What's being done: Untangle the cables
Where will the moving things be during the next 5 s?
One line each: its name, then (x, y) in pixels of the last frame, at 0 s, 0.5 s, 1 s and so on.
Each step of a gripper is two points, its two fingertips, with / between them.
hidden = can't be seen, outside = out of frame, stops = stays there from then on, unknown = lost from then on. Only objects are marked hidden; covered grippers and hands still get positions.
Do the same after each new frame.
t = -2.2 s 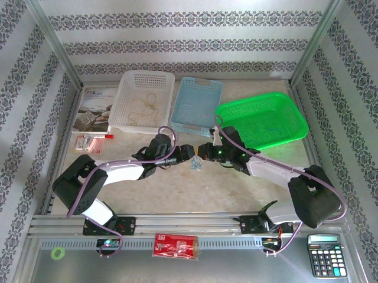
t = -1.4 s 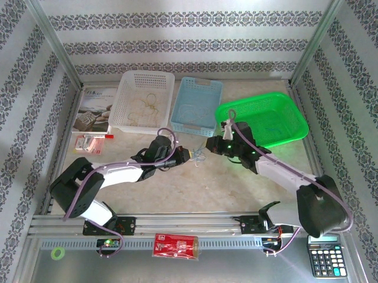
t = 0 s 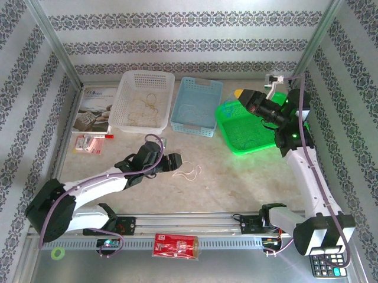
blue cable: (229, 107) (206, 133) (196, 145) (192, 149) (191, 149) (191, 146) (190, 144) (185, 141) (184, 142) (184, 138) (185, 130)
robot's left gripper: (170, 161)/(181, 160) (175, 146)/(187, 145) (186, 140)/(193, 141) (184, 136)/(191, 138) (185, 137)/(192, 138) (184, 137)/(191, 138) (182, 141)/(189, 142) (181, 141)/(181, 141) (178, 140)/(178, 140) (179, 135)/(179, 135) (180, 127)/(180, 127)
robot's right gripper: (235, 92)/(235, 92) (213, 116)/(213, 116) (199, 131)/(199, 131) (195, 134)/(195, 134) (194, 135)/(194, 135) (192, 136)/(192, 136) (190, 134)/(190, 134) (194, 131)/(194, 131) (204, 129)/(210, 132) (197, 142)/(204, 143) (195, 139)/(201, 141)

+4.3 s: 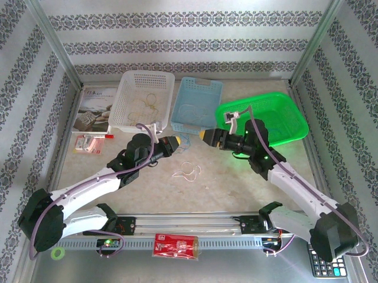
blue cable: (184, 142) (184, 131) (186, 129) (185, 130) (200, 124) (226, 112) (247, 96) (258, 99) (240, 123) stops
robot's left gripper: (179, 139)/(179, 139) (179, 128)/(179, 128) (180, 126)/(180, 126) (180, 126)/(180, 125) (165, 122)/(165, 121) (164, 132)/(164, 132) (157, 132)/(164, 129) (157, 134)/(166, 131) (155, 136)/(169, 132) (155, 141)/(170, 136) (152, 145)/(167, 139)
robot's right gripper: (200, 134)/(206, 135) (196, 142)/(203, 144) (192, 137)/(197, 138) (184, 134)/(188, 136) (207, 132)/(207, 132) (219, 125)/(219, 125) (244, 100)/(244, 100) (262, 100)/(262, 100) (259, 109)/(267, 115) (226, 118)/(234, 121) (195, 161)/(205, 161)

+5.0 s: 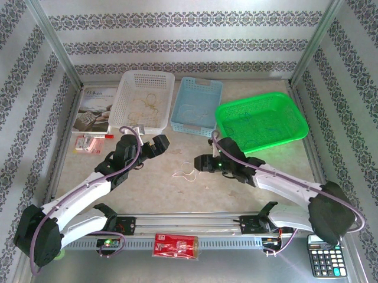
white cable: (188, 172) (187, 170) (186, 160) (186, 145) (188, 137) (183, 131) (191, 101) (197, 84) (196, 95) (195, 107) (194, 111)
robot's left gripper: (152, 145)/(167, 139) (151, 145)/(167, 139) (155, 146)/(170, 141) (166, 138)/(179, 134) (167, 133)/(180, 136) (177, 133)/(187, 141) (186, 146)/(187, 147) (185, 150)/(187, 151) (172, 143)/(182, 148) (165, 142)/(179, 147) (163, 141)/(178, 146)
robot's right gripper: (195, 162)/(205, 161) (193, 173)/(200, 172) (193, 158)/(193, 158) (194, 131)/(194, 131) (195, 129)/(195, 129) (189, 125)/(190, 125) (199, 97)/(199, 97) (214, 74)/(214, 74) (213, 77)/(213, 77) (205, 84)/(205, 84) (198, 83)/(209, 85)

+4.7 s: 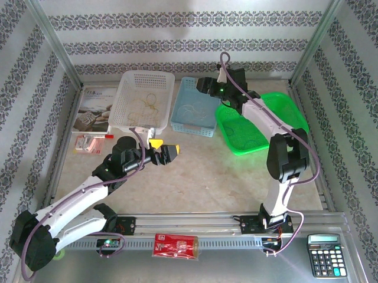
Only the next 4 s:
blue cable: (239, 124) (239, 124) (239, 124) (239, 124) (239, 116) (240, 107) (241, 105) stops
green plastic basket: (262, 123) (262, 123) (262, 123) (262, 123) (262, 116) (262, 109) (262, 106) stops
robot's left gripper: (163, 142)/(178, 147) (159, 140)/(175, 143) (142, 134)/(161, 135) (139, 134)/(158, 134) (137, 134)/(156, 134) (111, 127)/(134, 124) (104, 139)/(126, 136) (108, 139)/(129, 137) (113, 130)/(133, 130)
robot's right gripper: (198, 84)/(208, 87) (197, 87)/(210, 88) (209, 134)/(225, 134) (220, 155)/(236, 161) (230, 130)/(246, 137) (237, 126)/(255, 130) (250, 134)/(272, 138) (247, 135)/(268, 136) (245, 127)/(265, 127)

